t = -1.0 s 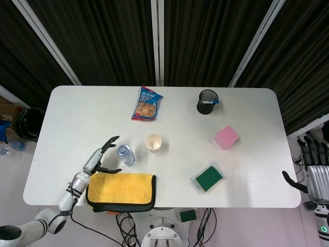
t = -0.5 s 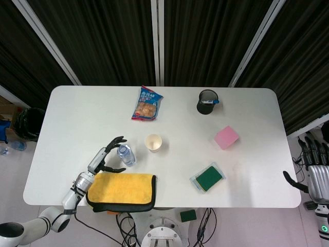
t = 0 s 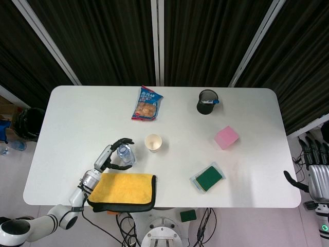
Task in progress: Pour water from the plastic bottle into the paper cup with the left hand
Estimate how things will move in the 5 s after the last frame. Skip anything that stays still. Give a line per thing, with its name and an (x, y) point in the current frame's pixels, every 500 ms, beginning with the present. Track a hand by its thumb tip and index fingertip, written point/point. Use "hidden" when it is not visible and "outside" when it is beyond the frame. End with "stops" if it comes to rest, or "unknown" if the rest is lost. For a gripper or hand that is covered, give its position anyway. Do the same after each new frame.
clear plastic water bottle: (126, 156) (126, 156) (125, 159) (125, 160) (121, 156) (125, 145) (129, 135) (132, 130) stops
left hand: (132, 166)/(134, 143) (133, 160)/(134, 151) (133, 160)/(133, 153) (133, 159)/(131, 155) (131, 156)/(129, 151) (135, 149)/(133, 139) (136, 144)/(142, 132) (139, 142)/(147, 129) (140, 141)/(149, 128) stops

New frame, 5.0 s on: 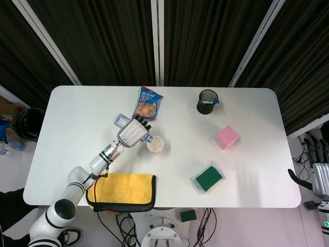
clear plastic water bottle: (132, 129) (132, 129) (128, 131) (117, 135) (105, 142) (112, 145) stops
left hand: (142, 141)/(151, 127) (140, 140)/(148, 126) (137, 137)/(141, 126) (127, 133)/(124, 129) (115, 139)/(112, 135) (122, 143)/(119, 140) (123, 145)/(122, 130) (123, 149)/(118, 124) (107, 148)/(95, 120) (87, 148)/(75, 120) (81, 152)/(75, 122)
right hand: (289, 170)/(305, 139) (288, 170)/(304, 139) (288, 169)/(303, 138) (286, 169)/(300, 139) (284, 170)/(298, 139) (284, 170)/(298, 139) (284, 170)/(299, 139) (284, 170)/(298, 138) (284, 170)/(299, 139) (284, 172)/(298, 141) (283, 175)/(296, 144)

